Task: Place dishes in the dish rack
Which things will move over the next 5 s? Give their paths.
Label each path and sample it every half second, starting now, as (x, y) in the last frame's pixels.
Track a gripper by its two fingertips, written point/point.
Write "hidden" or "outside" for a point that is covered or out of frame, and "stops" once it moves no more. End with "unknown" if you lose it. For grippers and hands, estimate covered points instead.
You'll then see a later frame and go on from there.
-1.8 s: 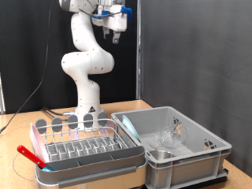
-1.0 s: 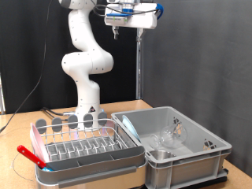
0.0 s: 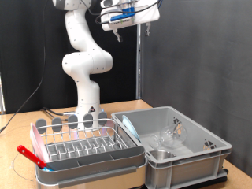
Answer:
gripper: (119, 41)/(142, 39) (121, 44)/(144, 40) (122, 50)/(144, 46) (118, 70)/(140, 67) (121, 81)/(142, 77) (122, 82)/(144, 78) (118, 94)/(139, 90) (119, 107)/(139, 104) (118, 114)/(138, 112) (117, 120)/(137, 119) (118, 123)/(137, 122)

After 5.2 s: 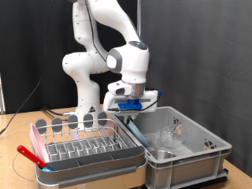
light blue plate: (139, 133) (144, 124) (141, 106) (134, 104) (105, 105) (91, 108) (68, 112) (60, 117) (46, 116) (40, 119) (43, 126)
gripper: (120, 124)/(134, 123) (129, 122)/(131, 122) (132, 110)/(132, 109) (126, 93)/(127, 93) (115, 92)/(116, 92) (89, 92)/(90, 92) (76, 95)/(77, 96) (54, 100)/(55, 101) (49, 100)/(50, 100) (33, 98)/(34, 98) (29, 105)/(30, 105)

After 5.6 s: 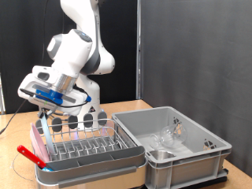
light blue plate: (48, 135) (50, 139) (53, 143) (51, 145) stops
gripper: (37, 114)/(38, 114) (42, 119)/(43, 119) (45, 123)/(46, 123) (46, 126)/(47, 127) (38, 126)/(54, 130) (32, 114)/(57, 120) (33, 106)/(59, 111) (64, 99)/(89, 98) (81, 97)/(104, 93) (112, 92)/(131, 84) (129, 90)/(142, 82)

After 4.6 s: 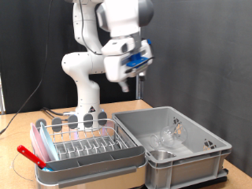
gripper: (115, 92)/(134, 84) (135, 89)/(147, 81) (157, 87)/(165, 82) (166, 93)/(173, 88) (168, 104)/(170, 98) (168, 120)/(170, 113) (172, 123)/(173, 116) (164, 134)/(167, 126) (160, 148)/(163, 139) (160, 158)/(164, 148) (161, 160)/(164, 151)

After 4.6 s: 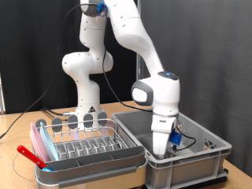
small steel pot with two handles: (162, 163) (165, 161) (167, 155) (168, 141) (167, 127) (167, 125) (155, 113) (145, 103) (134, 101) (112, 99) (100, 105)
gripper: (161, 159)/(164, 149) (161, 159)/(164, 152) (166, 154)/(167, 152) (171, 138)/(172, 138) (171, 123)/(171, 123) (170, 111)/(170, 111) (167, 108)/(167, 107) (156, 94)/(156, 94) (144, 87)/(144, 87) (130, 86)/(130, 86) (108, 85)/(108, 84)

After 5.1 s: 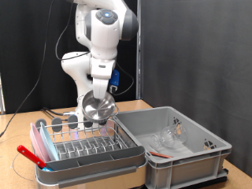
small steel pot with two handles: (98, 106) (97, 115) (95, 122) (98, 125) (99, 126) stops
gripper: (105, 85)/(105, 85) (99, 95)/(99, 94) (98, 103)/(98, 103) (97, 110)/(97, 110) (97, 115)/(97, 110) (100, 116)/(100, 103) (101, 110)/(101, 97) (101, 116)/(99, 105) (99, 118)/(97, 106) (97, 123)/(96, 112) (98, 123)/(97, 112)

